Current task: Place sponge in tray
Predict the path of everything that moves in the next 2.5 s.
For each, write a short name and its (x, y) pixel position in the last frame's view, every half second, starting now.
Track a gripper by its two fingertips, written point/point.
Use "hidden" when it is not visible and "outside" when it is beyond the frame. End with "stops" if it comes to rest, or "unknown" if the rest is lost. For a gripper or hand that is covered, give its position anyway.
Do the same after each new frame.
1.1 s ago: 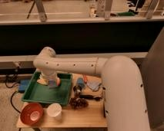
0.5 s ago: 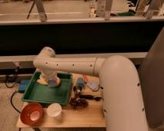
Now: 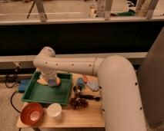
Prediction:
blue sponge: (52, 83) (54, 85) (55, 87) (58, 89) (58, 90) (59, 91)
robot's right gripper: (51, 82)/(49, 82) (49, 84)/(47, 85) (52, 87)/(50, 88) (57, 88)/(55, 89) (60, 87)/(51, 92) (64, 87)/(48, 95)

